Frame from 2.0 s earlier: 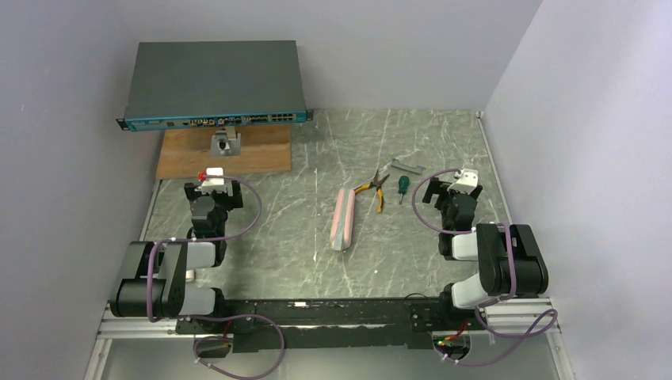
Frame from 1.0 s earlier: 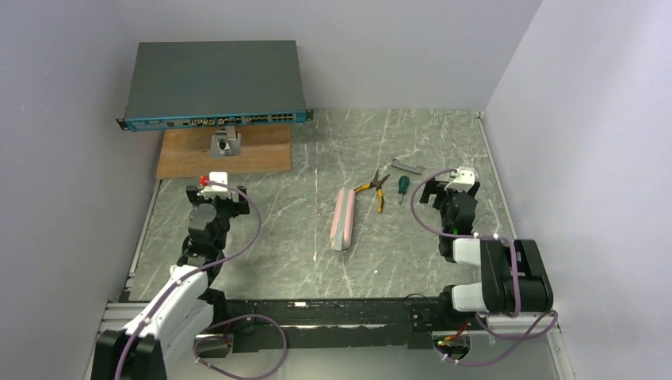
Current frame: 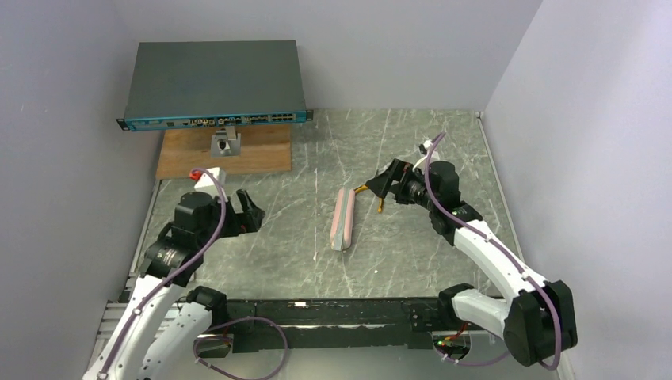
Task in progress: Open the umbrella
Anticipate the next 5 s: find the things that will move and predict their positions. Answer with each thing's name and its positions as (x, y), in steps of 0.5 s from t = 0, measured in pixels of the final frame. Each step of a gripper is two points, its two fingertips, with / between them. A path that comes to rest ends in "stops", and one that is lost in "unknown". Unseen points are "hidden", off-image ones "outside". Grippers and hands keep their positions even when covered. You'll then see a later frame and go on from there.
pink zippered case: (342, 218) (342, 218) (342, 218) (343, 218) (344, 219) (344, 219) (343, 219) (346, 214) (344, 192) (351, 177) (358, 178)
beige folded umbrella: hidden hidden hidden hidden hidden hidden hidden hidden (340, 187) (347, 178) (355, 179)
robot's left gripper: (235, 216)/(264, 212) (278, 205)/(306, 210) (313, 210)/(340, 219) (327, 217)/(353, 226) (329, 217)/(356, 226) (328, 220)/(354, 230) (335, 226)/(352, 232) (335, 219)/(350, 224) (331, 191)/(343, 194) (335, 179)/(344, 179) (344, 181)/(350, 178)
robot's right gripper: (368, 183)/(388, 187) (377, 198)/(400, 202) (381, 207)/(406, 212) (383, 210)/(408, 214) (382, 211)/(407, 215) (382, 212)/(407, 216) (382, 214)/(407, 218) (374, 210)/(397, 215) (371, 184)/(386, 188) (375, 174)/(380, 177) (373, 162)/(371, 166)

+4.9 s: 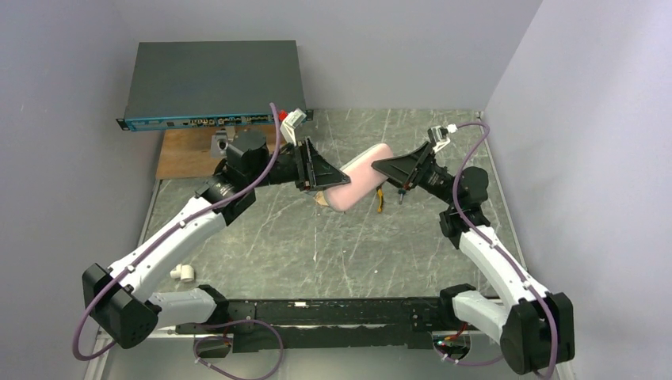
pink zippered case: (358, 177) (357, 183) (357, 185) (355, 190) (350, 173) (315, 179) (300, 187) (300, 160) (307, 159) (315, 165) (318, 166)
beige folded umbrella: (355, 178) (354, 184) (354, 186) (352, 191) (348, 175) (313, 181) (298, 190) (298, 162) (305, 161) (313, 167) (316, 168)
robot's left gripper: (344, 181)/(350, 179) (340, 183)/(353, 180) (343, 193)/(356, 194) (350, 201)/(355, 202) (343, 182)/(350, 182) (309, 189)/(319, 188) (291, 199)/(302, 198) (291, 174)/(302, 171) (299, 173)/(309, 169) (307, 179)/(316, 177) (310, 179)/(317, 178)
robot's right gripper: (374, 162)/(372, 166) (372, 168)/(371, 169) (371, 171)/(371, 173) (371, 171)/(370, 175) (376, 179)/(389, 178) (373, 184)/(385, 190) (366, 211)/(382, 209) (354, 223)/(371, 208) (323, 232)/(338, 207) (307, 216)/(318, 196) (304, 210)/(312, 196)

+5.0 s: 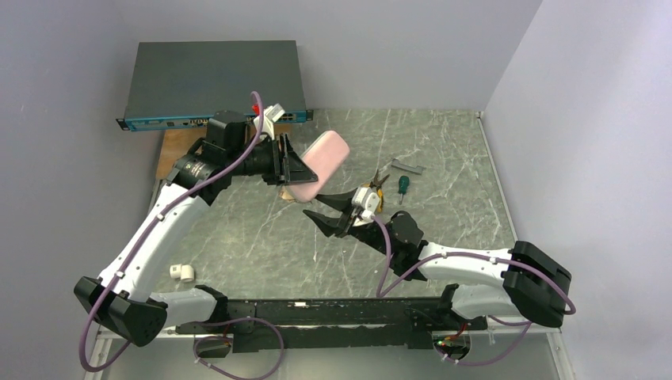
pink zippered case: (318, 166) (318, 166) (317, 167) (317, 168) (319, 172) (321, 180) (321, 186) (317, 190) (316, 195) (313, 203) (313, 212)
beige folded umbrella: (316, 168) (316, 168) (315, 169) (315, 170) (317, 174) (318, 182) (319, 189) (315, 192) (314, 197) (311, 204) (311, 213)
robot's left gripper: (310, 179)/(317, 177) (309, 179)/(317, 178) (309, 179)/(317, 178) (309, 180)/(316, 179) (310, 185)/(318, 184) (311, 191)/(320, 191) (311, 197)/(319, 198) (307, 200)/(316, 201) (305, 204)/(314, 206) (300, 213)/(308, 215) (301, 219)/(309, 223)
robot's right gripper: (304, 209)/(312, 196) (304, 208)/(309, 200) (308, 201)/(308, 201) (312, 200)/(312, 200) (327, 190)/(327, 190) (336, 190)/(336, 190) (338, 196)/(338, 196) (316, 215)/(316, 215) (331, 207)/(331, 207) (344, 204)/(344, 204) (352, 199)/(352, 199)

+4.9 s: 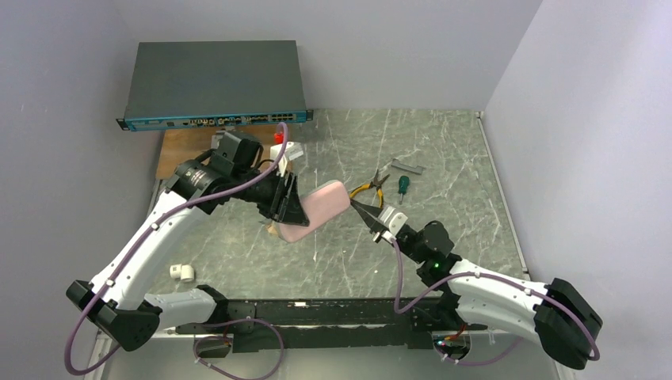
pink zippered case: (312, 210) (322, 228) (328, 239) (334, 254) (335, 259) (331, 262) (333, 259) (340, 253) (339, 236) (334, 220) (333, 226)
beige folded umbrella: (310, 211) (320, 229) (326, 240) (332, 254) (333, 259) (329, 262) (331, 259) (338, 253) (337, 237) (332, 222) (332, 228)
robot's left gripper: (300, 218)/(308, 222) (310, 234)/(318, 240) (316, 244)/(322, 250) (325, 260)/(331, 266) (325, 263)/(331, 268) (321, 266)/(328, 271) (324, 261)/(331, 267) (333, 256)/(339, 262) (329, 243)/(336, 250) (322, 225)/(331, 228) (325, 237)/(335, 236)
robot's right gripper: (351, 199)/(351, 199) (356, 199)/(356, 199) (358, 210)/(358, 210) (363, 228)/(363, 228) (357, 237)/(357, 237) (340, 243)/(340, 243) (345, 239)/(345, 239) (356, 233)/(356, 233) (363, 222)/(379, 201) (362, 198)/(395, 185) (376, 201)/(406, 203)

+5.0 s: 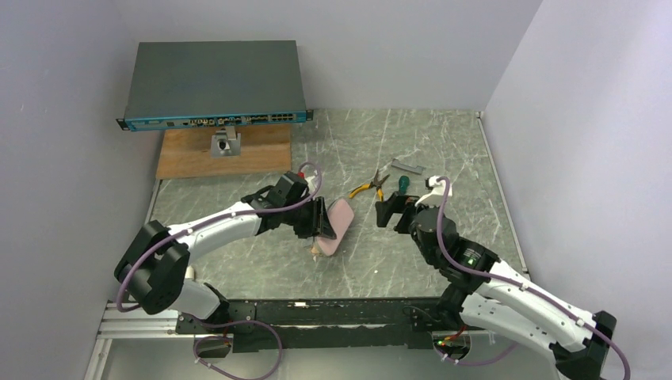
pink zippered case: (333, 227) (343, 238) (352, 247) (352, 247) (352, 247) (351, 245) (350, 242) (350, 238) (350, 239) (350, 240) (354, 242)
beige folded umbrella: (332, 229) (342, 239) (351, 248) stops
robot's left gripper: (326, 238)/(335, 236) (328, 244)/(346, 240) (299, 216)/(328, 217) (309, 232)/(335, 239) (345, 241)/(367, 251) (347, 250)/(356, 254) (309, 236)/(332, 237) (306, 206)/(336, 214) (327, 234)/(355, 248) (316, 239)/(344, 246) (331, 249)/(353, 252)
robot's right gripper: (378, 201)/(407, 204) (374, 208)/(402, 211) (373, 211)/(401, 215) (382, 231)/(398, 235) (393, 229)/(407, 233) (397, 226)/(414, 230) (391, 225)/(411, 229) stops

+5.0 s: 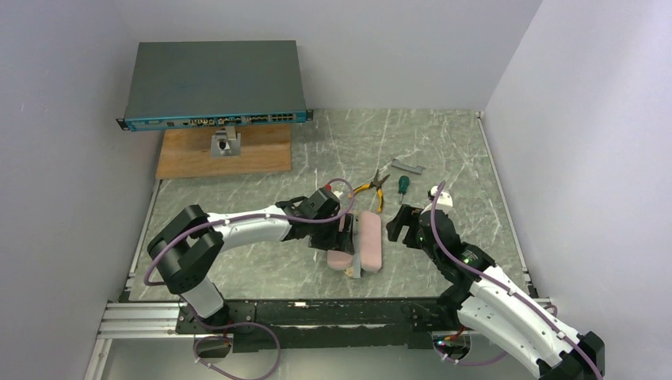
pink zippered case: (355, 242) (348, 233) (295, 204) (251, 249) (240, 260) stops
beige folded umbrella: (352, 245) (350, 244) (350, 244) (350, 244) (350, 244) (350, 244) (350, 244) (351, 243) (360, 245) (378, 267) (378, 269)
robot's left gripper: (332, 249)/(353, 252) (332, 241)/(348, 243) (284, 212)/(305, 215) (232, 217)/(253, 221) (257, 213)/(285, 223) (280, 232)/(310, 236) (298, 236)/(322, 241) (322, 262)/(337, 266) (345, 271)/(356, 272) (354, 240)/(369, 241) (334, 217)/(353, 224)
robot's right gripper: (389, 223)/(414, 228) (389, 223)/(414, 228) (388, 224)/(413, 228) (388, 224)/(412, 229) (384, 226)/(410, 230) (367, 231)/(393, 232) (349, 216)/(371, 219) (331, 203)/(339, 203) (346, 222)/(355, 221) (369, 250)/(383, 250) (357, 242)/(382, 237)

